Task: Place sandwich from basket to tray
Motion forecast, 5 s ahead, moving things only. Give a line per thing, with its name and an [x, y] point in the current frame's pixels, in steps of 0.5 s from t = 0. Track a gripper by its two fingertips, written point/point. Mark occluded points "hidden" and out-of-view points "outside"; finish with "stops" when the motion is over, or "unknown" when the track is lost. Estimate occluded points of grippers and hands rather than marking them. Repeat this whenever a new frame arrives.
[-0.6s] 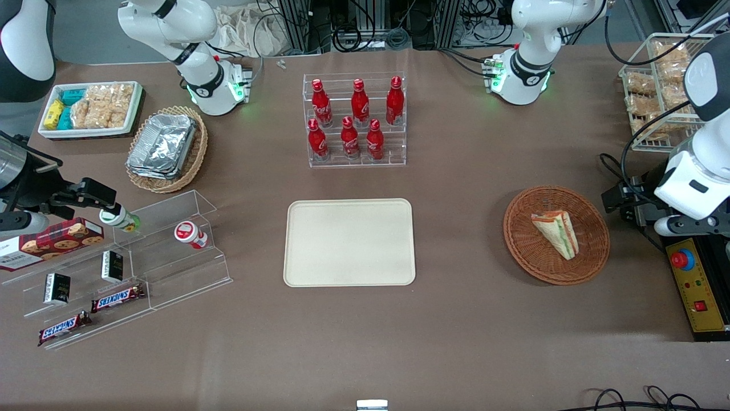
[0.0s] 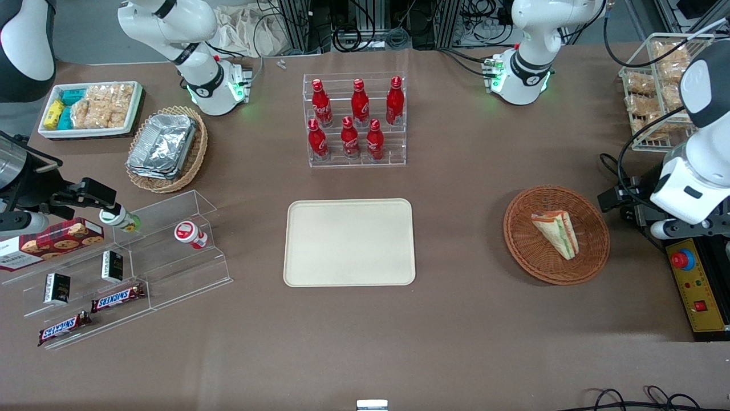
wrapped triangular sandwich: [557, 233] [557, 233] [557, 233] [557, 233] [557, 233] [558, 232] [559, 232] [560, 223] [562, 209] [468, 199] [426, 232]
gripper: [602, 211]/[646, 205] [584, 219]/[615, 198] [565, 224]/[590, 204] [560, 229]/[583, 210] [555, 232]/[577, 213] [553, 231]/[574, 214] [558, 230]/[570, 220] [566, 224]/[571, 219] [565, 205]/[571, 202] [470, 181]/[477, 181] [426, 221]/[431, 221]

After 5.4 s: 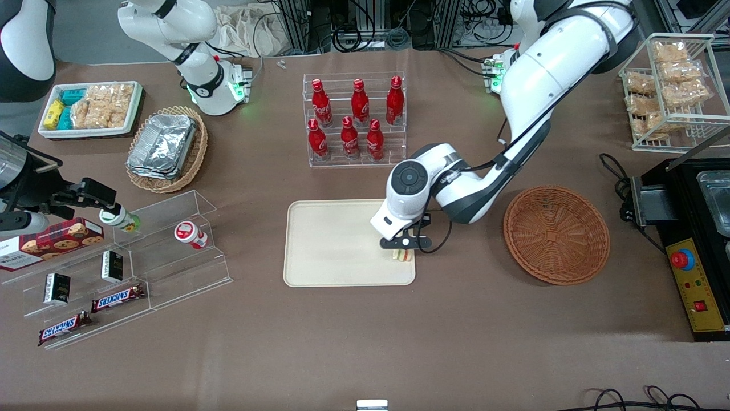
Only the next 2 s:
gripper: [401, 229]/[406, 229] [395, 237]/[407, 236] [388, 246]/[420, 244] [430, 251]/[466, 243] [464, 225]/[503, 215]

